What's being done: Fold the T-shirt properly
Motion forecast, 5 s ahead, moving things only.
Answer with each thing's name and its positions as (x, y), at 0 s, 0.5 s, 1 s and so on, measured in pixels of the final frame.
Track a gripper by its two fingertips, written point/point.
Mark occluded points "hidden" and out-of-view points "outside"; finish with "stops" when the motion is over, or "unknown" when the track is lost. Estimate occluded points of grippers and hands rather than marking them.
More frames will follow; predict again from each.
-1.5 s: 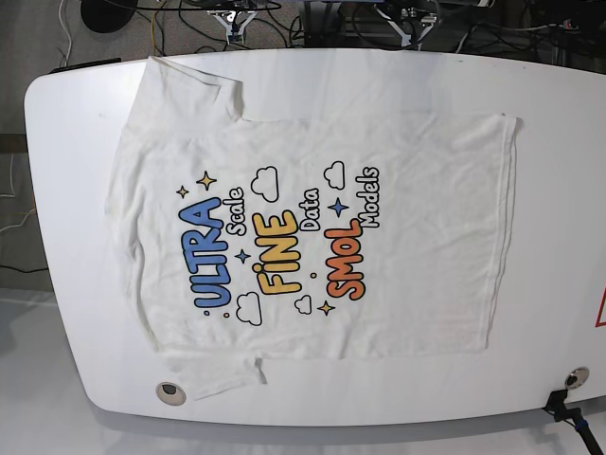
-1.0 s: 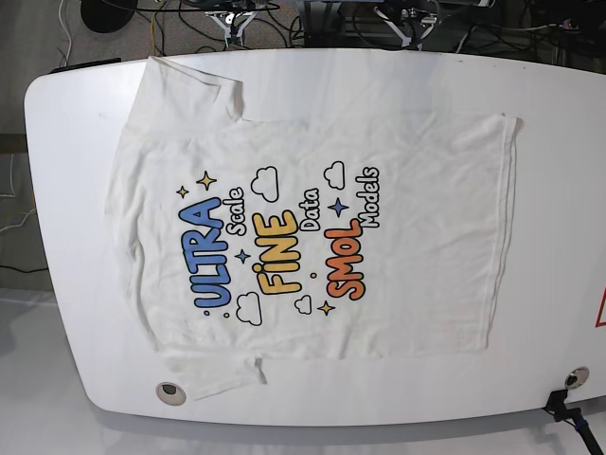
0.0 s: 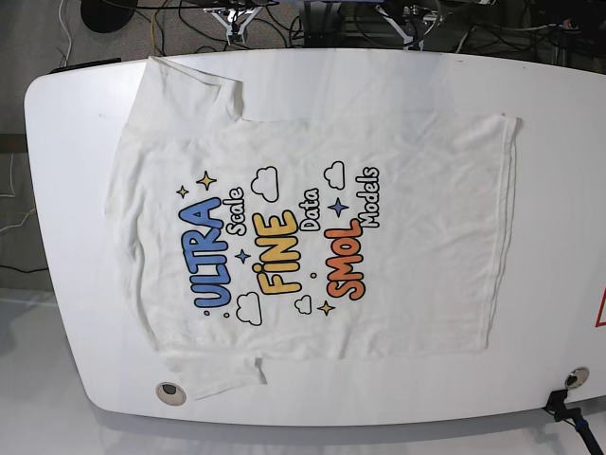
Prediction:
robot's left gripper: (405, 25)/(404, 25) (405, 26)/(404, 26) (406, 26)/(405, 26) (406, 27)/(405, 27) (409, 30)/(408, 30) (409, 27)/(409, 27) (409, 25)/(409, 25) (433, 2)/(432, 2) outside outside (497, 12)/(497, 12)
robot's right gripper: (247, 10)/(247, 10) (247, 9)/(247, 9) (248, 14)/(248, 14) (248, 12)/(248, 12) (248, 13)/(248, 13) (248, 12)/(247, 12) (247, 14)/(246, 14) outside outside outside outside

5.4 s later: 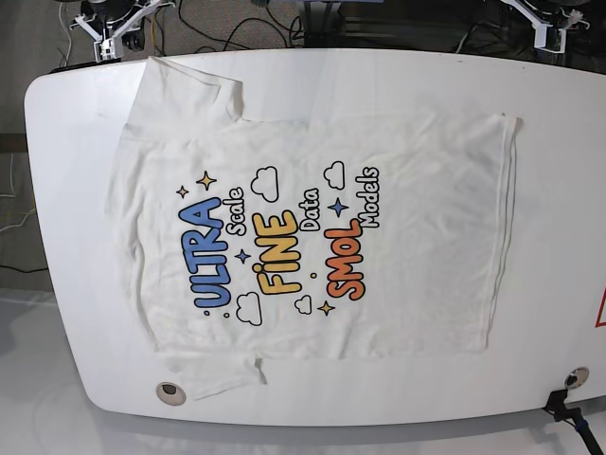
robot's left gripper: (525, 59)/(524, 59) (542, 92)/(523, 89) (553, 105)/(524, 101) (552, 109)/(523, 105) (550, 108)/(520, 104) (551, 109)/(522, 105) (553, 111)/(524, 107) (534, 100)/(508, 99) (531, 113)/(506, 115) (527, 133)/(502, 136) (503, 140)/(501, 140)
robot's right gripper: (137, 45)/(136, 45) (145, 66)/(143, 66) (157, 107)/(136, 111) (151, 116)/(131, 119) (135, 130)/(114, 132) (144, 128)/(124, 130) (174, 137)/(158, 139) (177, 132)/(176, 132) (175, 130)/(173, 131) stops

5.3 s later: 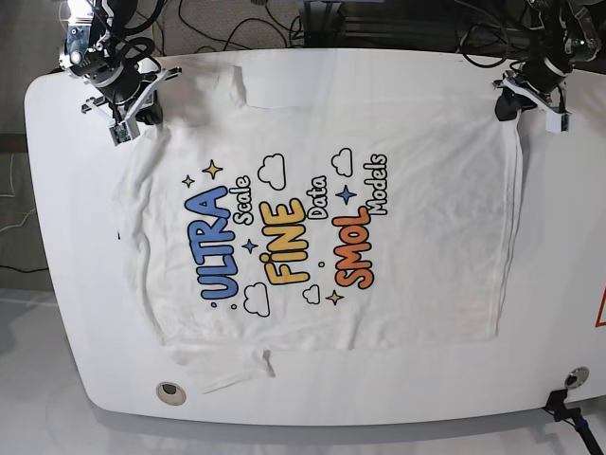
white printed T-shirt: (310, 223) (315, 201) (316, 199) (317, 234) (314, 244) (313, 248) stops
robot's left gripper: (507, 122)/(506, 122) (537, 97)/(536, 97) (543, 102)/(543, 102) (550, 157)/(550, 157) (528, 196)/(527, 196) (516, 214)/(516, 214) (514, 214)/(513, 214) (527, 200)/(516, 204) (529, 173)/(515, 178) (508, 181)/(504, 182) (488, 187)/(487, 188)
robot's right gripper: (162, 125)/(160, 125) (123, 132)/(121, 132) (125, 133)/(123, 133) (130, 185)/(128, 186) (132, 214)/(130, 214) (127, 232)/(126, 232) (129, 234)/(122, 235) (125, 219)/(106, 220) (111, 207)/(91, 208) (110, 203)/(90, 203) (112, 198)/(94, 196)

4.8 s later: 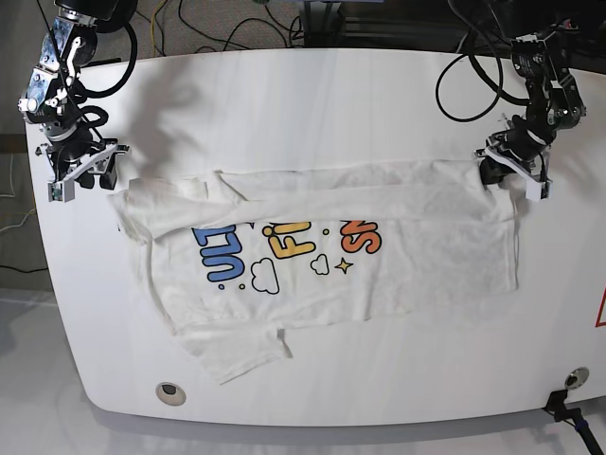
white printed T-shirt: (313, 251) (312, 251) (312, 251) (312, 251) (312, 251) (314, 252) (315, 254) (313, 247) (311, 241) (308, 220) (305, 194)
robot's left gripper: (490, 186)/(488, 186) (489, 187)/(487, 187) (489, 187)/(488, 188) (489, 187)/(488, 187) (490, 186)/(489, 187) (490, 185)/(488, 185) (488, 186)/(486, 186) (488, 186)/(486, 186) (509, 182)/(508, 182) (512, 151)/(510, 151) (518, 131)/(516, 131)
robot's right gripper: (110, 195)/(92, 193) (113, 199)/(95, 197) (111, 199)/(94, 197) (123, 188)/(106, 185) (125, 177)/(124, 177) (145, 196)/(121, 191) (155, 232)/(127, 226) (144, 231)/(137, 229) (139, 219)/(138, 219) (125, 184)/(123, 184) (117, 157)/(115, 157)

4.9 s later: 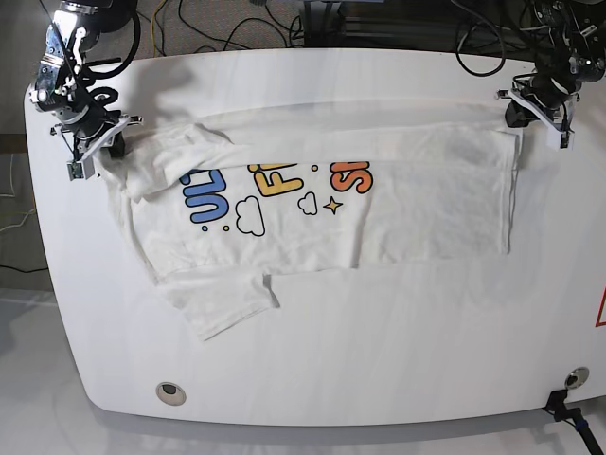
white printed T-shirt: (305, 196) (303, 186) (287, 176) (285, 173) stops
robot's left gripper: (517, 131)/(516, 131) (525, 126)/(516, 127) (545, 126)/(535, 127) (544, 122)/(535, 123) (543, 123)/(534, 124) (539, 165)/(529, 166) (518, 229)/(504, 229) (516, 236)/(501, 236) (513, 190)/(497, 187) (502, 205)/(485, 201) (512, 226)/(493, 223)
robot's right gripper: (117, 158)/(115, 158) (127, 133)/(116, 133) (111, 118)/(101, 119) (105, 112)/(94, 113) (93, 146)/(73, 149) (95, 239)/(71, 243) (142, 301)/(118, 307) (157, 274)/(146, 275) (141, 201)/(138, 201) (98, 238)/(82, 240) (142, 292)/(125, 294)

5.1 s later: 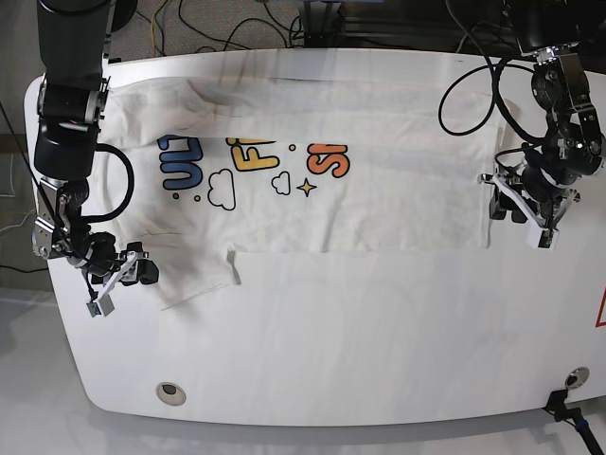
white printed T-shirt: (284, 172) (284, 172) (284, 172) (284, 172) (278, 172) (262, 172) (256, 173) stops
robot's left gripper: (512, 226)/(494, 223) (513, 221)/(495, 218) (513, 219)/(495, 216) (511, 214)/(493, 211) (510, 214)/(492, 211) (510, 215)/(492, 212) (510, 216)/(491, 213) (515, 216)/(496, 213) (511, 214)/(492, 211) stops
robot's right gripper: (153, 284)/(136, 285) (141, 275)/(125, 270) (151, 265)/(136, 260) (153, 261)/(138, 257) (149, 258)/(135, 253) (100, 229)/(95, 228) (70, 274)/(58, 268) (85, 253)/(71, 251) (65, 234)/(45, 235) (89, 247)/(69, 248) (105, 251)/(84, 254)

